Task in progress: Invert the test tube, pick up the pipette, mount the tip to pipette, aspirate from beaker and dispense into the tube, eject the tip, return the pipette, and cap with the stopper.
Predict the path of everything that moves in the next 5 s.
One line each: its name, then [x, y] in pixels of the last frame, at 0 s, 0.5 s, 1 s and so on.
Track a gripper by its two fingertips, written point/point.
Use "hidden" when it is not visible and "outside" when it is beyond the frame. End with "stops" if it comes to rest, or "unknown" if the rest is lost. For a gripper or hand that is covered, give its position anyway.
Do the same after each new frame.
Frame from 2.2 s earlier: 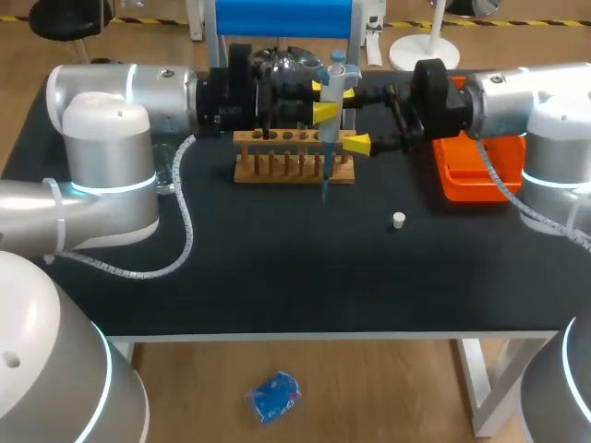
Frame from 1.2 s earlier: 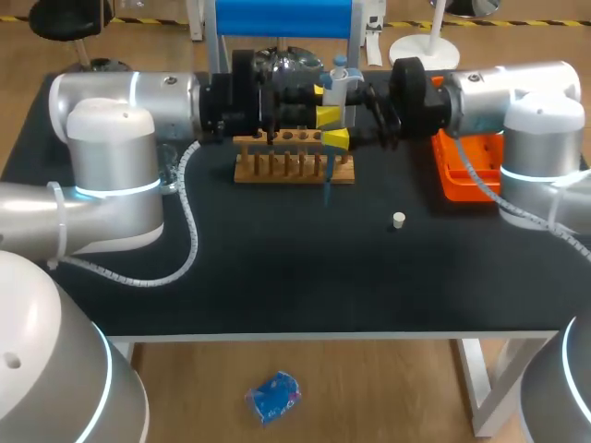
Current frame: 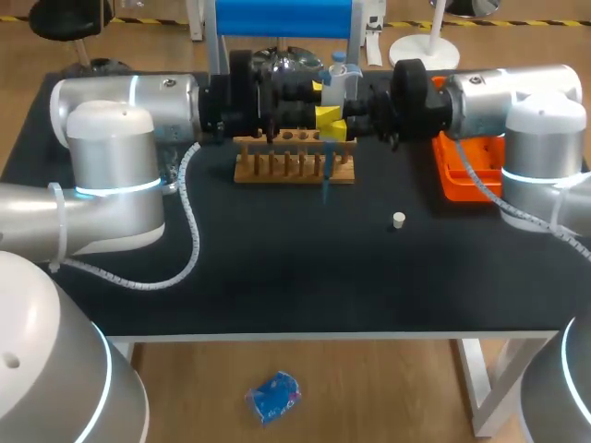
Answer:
white and blue pipette: [333, 113] [339, 113] [382, 106] [442, 95] [502, 83] [516, 73] [519, 63] [515, 59] stops
clear pipette tip: [325, 193] [331, 193] [370, 184] [422, 172] [474, 159] [486, 147] [490, 135] [487, 130] stops
robot's left gripper: [338, 93]/[340, 107] [325, 79]/[333, 115] [319, 89]/[330, 121] [335, 99]/[347, 129] [355, 101]/[367, 129] [374, 96]/[385, 122] [376, 90]/[389, 114] [376, 75]/[390, 98] [407, 28]/[419, 58] [446, 10]/[458, 42] [466, 21]/[477, 49]
robot's right gripper: [316, 127]/[313, 117] [322, 128]/[319, 118] [366, 121]/[362, 110] [427, 102]/[425, 91] [483, 94]/[483, 84] [513, 85]/[513, 76] [505, 69]/[506, 60] [497, 65]/[497, 57] stops

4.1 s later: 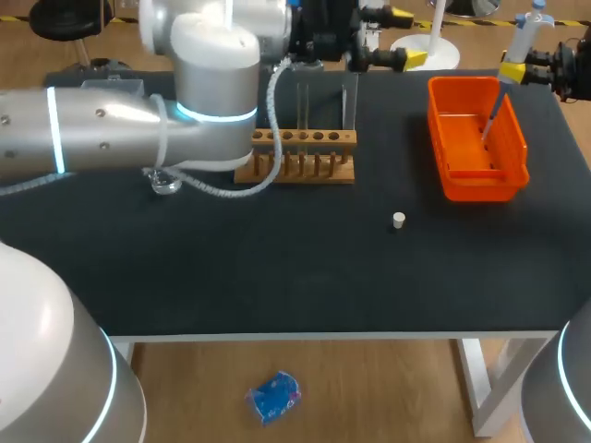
robot's left gripper: [417, 21]/[428, 53] [451, 14]/[463, 45] [467, 21]/[478, 49] [469, 21]/[480, 49] [471, 10]/[483, 38] outside/[505, 17] [520, 2]/[520, 2] [521, 4]/[521, 4] [526, 3]/[526, 3] [526, 5]/[526, 5] [528, 9]/[528, 9]

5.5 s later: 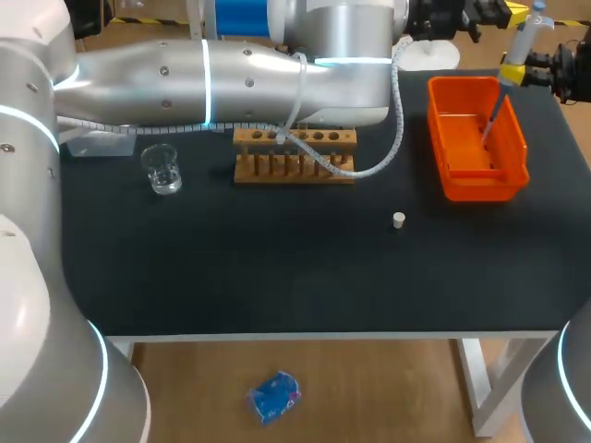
white and blue pipette: [515, 61] [515, 63] [515, 65] [515, 64] [515, 61] [515, 58] [515, 56] [514, 54] [512, 56] [493, 71] [441, 104]
clear pipette tip: [487, 132] [487, 133] [487, 135] [462, 157] [468, 152] stops
robot's left gripper: [528, 11]/[528, 11] [528, 14]/[528, 14] [527, 16]/[527, 17] [525, 20]/[525, 20] [528, 11]/[528, 12] outside outside [472, 13]/[478, 26] [442, 13]/[462, 46] [414, 17]/[435, 48] [357, 45]/[375, 80]
robot's right gripper: [497, 67]/[497, 58] [497, 68]/[497, 60] [497, 69]/[497, 61] [496, 70]/[497, 61] [497, 67]/[497, 58] [497, 65]/[497, 57] [499, 63]/[498, 54] [494, 64]/[492, 54] [494, 65]/[492, 55] [476, 83]/[472, 72] [420, 120]/[414, 110]

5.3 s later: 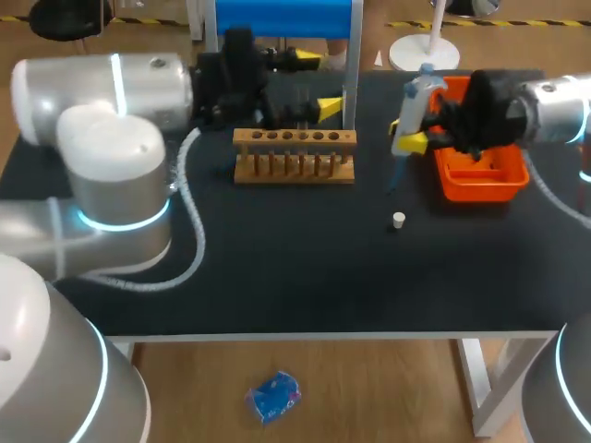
white and blue pipette: [409, 125] [384, 134] [378, 139] [350, 155] [336, 147] [321, 139] [312, 135] [303, 133] stops
robot's left gripper: [322, 62]/[341, 99] [286, 74]/[305, 111] [282, 80]/[301, 116] [284, 96]/[300, 132] [294, 110]/[306, 136] [299, 109]/[312, 140] [304, 110]/[316, 138] [309, 113]/[318, 137] [309, 114]/[317, 133] [310, 117]/[316, 130] [310, 118]/[314, 127]
robot's right gripper: [394, 141]/[389, 130] [369, 151]/[363, 141] [365, 159]/[359, 149] [333, 173]/[327, 163] [319, 158]/[314, 148] [306, 155]/[301, 145] [295, 153]/[290, 143] [289, 151]/[284, 141] stops

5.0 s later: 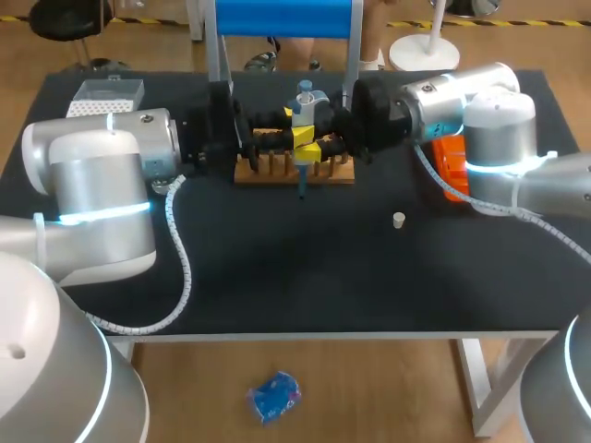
white and blue pipette: [304, 137] [306, 139] [305, 139] [305, 140] [300, 137] [269, 123] [238, 97] [235, 73] [231, 73] [234, 67] [236, 58]
robot's left gripper: [310, 118]/[314, 127] [312, 121]/[316, 130] [311, 119]/[314, 129] [312, 121]/[315, 131] [307, 119]/[310, 129] [281, 105]/[286, 115] [236, 77]/[244, 84] [234, 48]/[244, 53] [230, 52]/[241, 57] [230, 47]/[242, 50] [233, 43]/[245, 46]
robot's right gripper: [291, 153]/[285, 144] [295, 157]/[281, 134] [297, 162]/[277, 129] [298, 159]/[280, 126] [307, 163]/[289, 130] [334, 167]/[318, 132] [363, 171]/[350, 135] [376, 146]/[376, 110] [375, 144]/[382, 109] [363, 117]/[381, 87] [348, 93]/[366, 67]

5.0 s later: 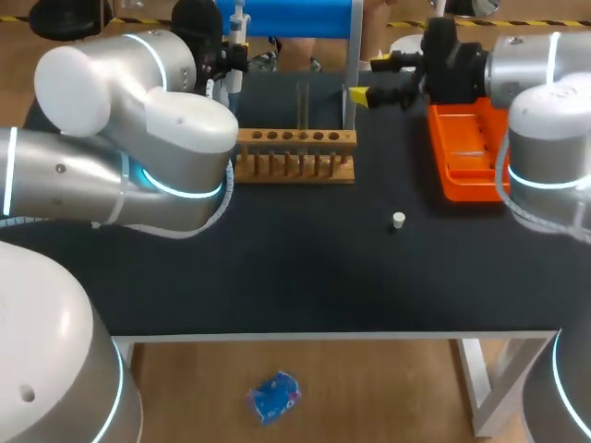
white and blue pipette: [236, 58] [236, 54] [230, 49] [238, 30] hidden hidden hidden hidden hidden hidden hidden
robot's left gripper: [233, 43]/[245, 46] [234, 41]/[246, 43] [227, 34]/[239, 36] [228, 23]/[240, 24] [226, 16]/[239, 17] [223, 12]/[235, 13] [224, 9]/[237, 10] [225, 9]/[237, 11] [226, 15]/[238, 16] [227, 19]/[239, 20] [228, 20]/[240, 22]
robot's right gripper: [348, 93]/[366, 67] [319, 78]/[341, 55] [296, 68]/[319, 48] stops

